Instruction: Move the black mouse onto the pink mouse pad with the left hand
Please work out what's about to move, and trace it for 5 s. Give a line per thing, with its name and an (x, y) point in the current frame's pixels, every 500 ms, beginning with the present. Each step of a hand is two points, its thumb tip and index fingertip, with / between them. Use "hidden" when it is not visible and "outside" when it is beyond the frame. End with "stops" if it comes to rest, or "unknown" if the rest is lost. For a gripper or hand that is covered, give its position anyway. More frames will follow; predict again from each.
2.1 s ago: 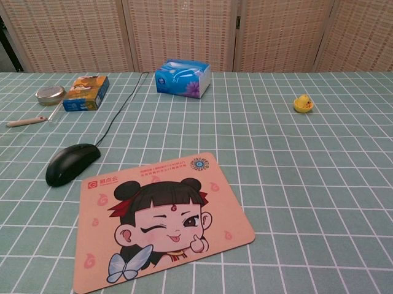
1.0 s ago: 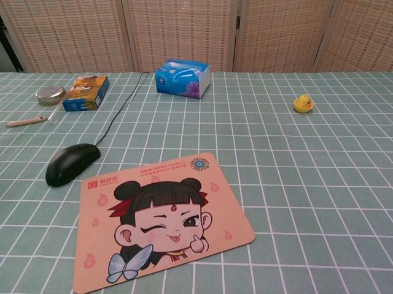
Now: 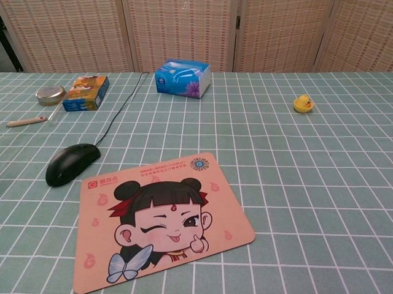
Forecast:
left robot hand: outside (0, 165)/(17, 149) (1, 174)/(31, 159) (9, 177)/(47, 163) (18, 182)/(56, 167) (29, 168)/(68, 154) (55, 160)/(92, 147) (77, 169)/(108, 157) (80, 163)/(106, 152) (80, 159)/(102, 150) (79, 158)/(97, 150)

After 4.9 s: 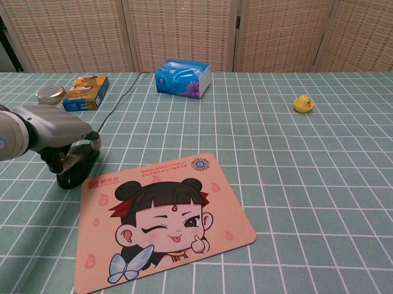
black computer mouse: (77, 166) (76, 166) (69, 164) stops
left robot hand: (78, 157)/(96, 149) (81, 161)/(101, 153) (63, 151)/(82, 142) (46, 141)/(67, 132) (40, 137)/(79, 104) (19, 144)/(73, 113) (9, 153)/(69, 132) (19, 164)/(82, 147) (34, 170)/(97, 156) (43, 170)/(101, 158) (45, 170)/(92, 159)

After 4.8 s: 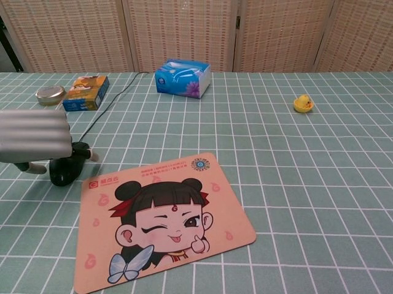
black computer mouse: (69, 164) (68, 164) (67, 164) (63, 164) (67, 171) (86, 194) (118, 210) (140, 211) (154, 209) (160, 210) (160, 210)
left robot hand: (45, 170)/(96, 159) (46, 170)/(88, 159) (45, 170)/(81, 159) (42, 171)/(76, 160) (45, 179)/(79, 164) (62, 202)/(100, 189) (94, 219)/(134, 210) (119, 219)/(159, 212) (133, 216)/(175, 210) (126, 211)/(184, 199) (93, 193)/(167, 165)

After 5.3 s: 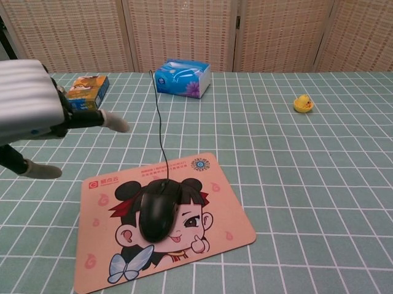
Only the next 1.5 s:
left robot hand: (60, 173)/(128, 129) (0, 156)/(49, 110) outside outside

